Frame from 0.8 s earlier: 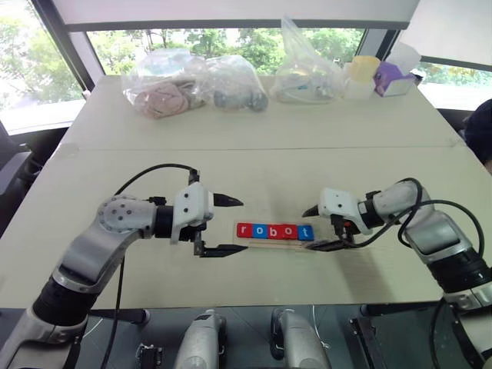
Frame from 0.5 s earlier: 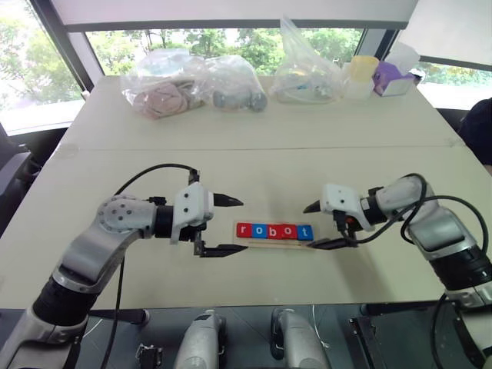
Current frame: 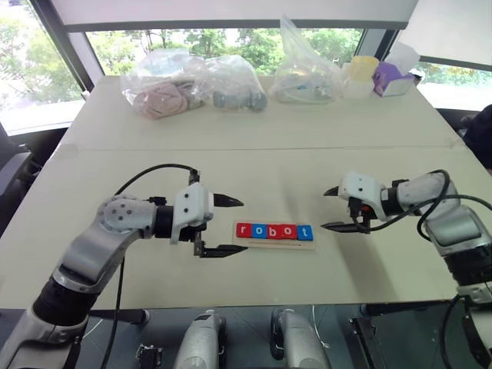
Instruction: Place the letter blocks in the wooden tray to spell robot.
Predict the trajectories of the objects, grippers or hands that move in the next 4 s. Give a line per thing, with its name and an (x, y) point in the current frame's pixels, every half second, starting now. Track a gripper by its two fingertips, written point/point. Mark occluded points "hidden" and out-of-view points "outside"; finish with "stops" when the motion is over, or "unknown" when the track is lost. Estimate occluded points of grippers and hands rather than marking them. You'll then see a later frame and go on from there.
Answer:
right gripper: (323, 194)/(321, 225) (317, 198)/(315, 230) (314, 202)/(312, 234) (310, 203)/(309, 235) (312, 203)/(310, 235) (315, 201)/(312, 233) (317, 199)/(314, 231) (323, 195)/(319, 228) (329, 191)/(324, 224)

